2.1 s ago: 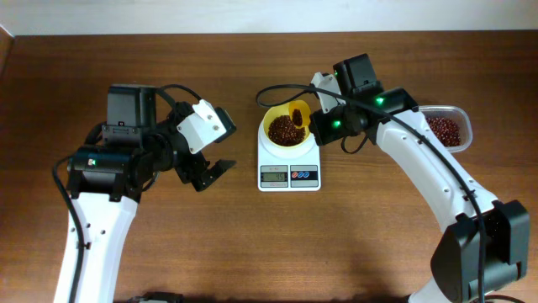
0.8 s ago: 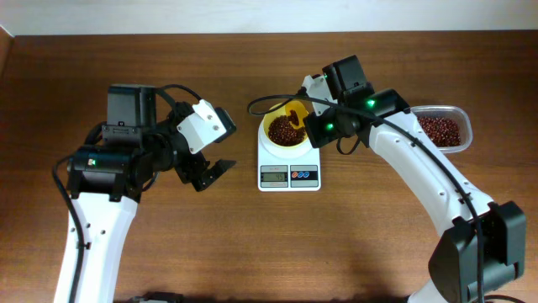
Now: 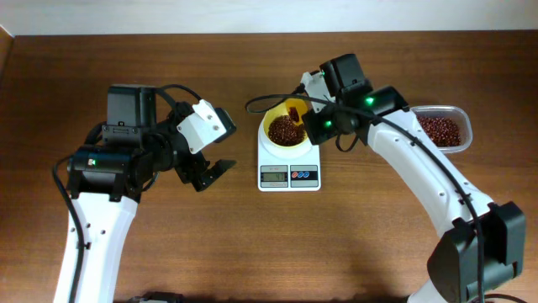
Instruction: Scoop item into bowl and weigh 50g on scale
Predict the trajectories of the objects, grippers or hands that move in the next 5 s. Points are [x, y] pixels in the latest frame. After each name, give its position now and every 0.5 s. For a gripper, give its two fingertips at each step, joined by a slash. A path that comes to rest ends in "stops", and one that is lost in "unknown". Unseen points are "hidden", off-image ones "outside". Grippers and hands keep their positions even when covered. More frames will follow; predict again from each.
yellow measuring scoop: [304, 117] [303, 115] [303, 114] [303, 113] [303, 114] [302, 116] [356, 119] [419, 122] [429, 120] [362, 110] [318, 107]
robot's right gripper: [307, 125]/[307, 125] [306, 125]/[306, 124] [305, 123]/[306, 123] [306, 123]/[306, 123] [305, 124]/[305, 123] [303, 124]/[304, 124] [304, 120]/[304, 120] [393, 101]/[393, 101] [455, 134]/[455, 134] [410, 99]/[411, 99] [313, 122]/[314, 121]

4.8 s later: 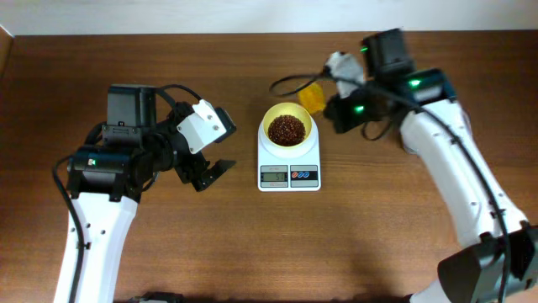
yellow measuring scoop: [321, 104] [314, 111] [306, 118] [299, 124] [292, 127] [292, 130] [296, 128] [299, 129] [296, 130] [304, 125] [311, 112]
robot's right gripper: [327, 113]/[327, 112] [308, 123]/[308, 123] [306, 125]/[306, 125] [304, 129]/[304, 129] [300, 132]/[300, 132] [301, 138]/[301, 138] [301, 138]/[301, 138] [301, 137]/[301, 137] [300, 136]/[300, 136] [307, 132]/[307, 132] [302, 120]/[302, 120]

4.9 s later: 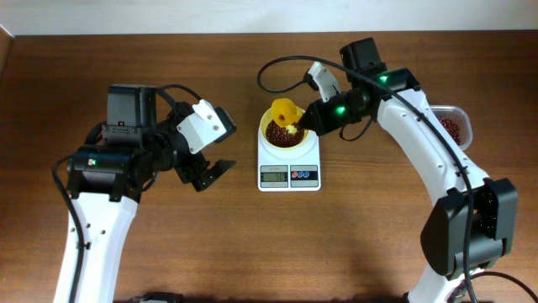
yellow measuring scoop: [297, 117] [370, 93] [414, 94] [458, 94] [466, 118] [418, 179] [401, 204] [406, 205] stops
robot's right gripper: [301, 123]/[301, 123] [367, 101]/[367, 101] [462, 129]/[462, 129] [447, 119]/[447, 119] [504, 162]/[505, 163] [401, 203]/[402, 204] [381, 206]/[397, 224] [429, 168]/[465, 194] [400, 136]/[428, 156] stops

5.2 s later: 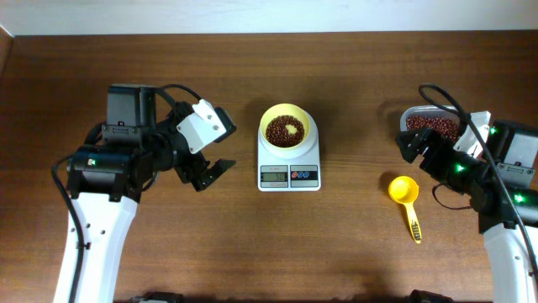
robot's right gripper: [399, 136]/[427, 156] [391, 162]/[425, 172] [384, 193]/[423, 188] [385, 186]/[424, 182] [371, 199]/[411, 186] [372, 190]/[414, 183] [378, 189]/[422, 182] stops

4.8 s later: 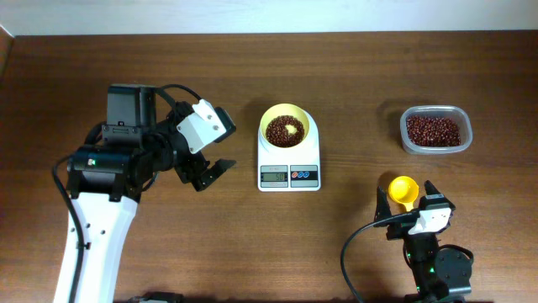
robot's left gripper: [209, 121]/[234, 162] [210, 121]/[235, 162] [202, 157]/[239, 195] [177, 177]/[221, 194] [158, 182]/[203, 188] stops

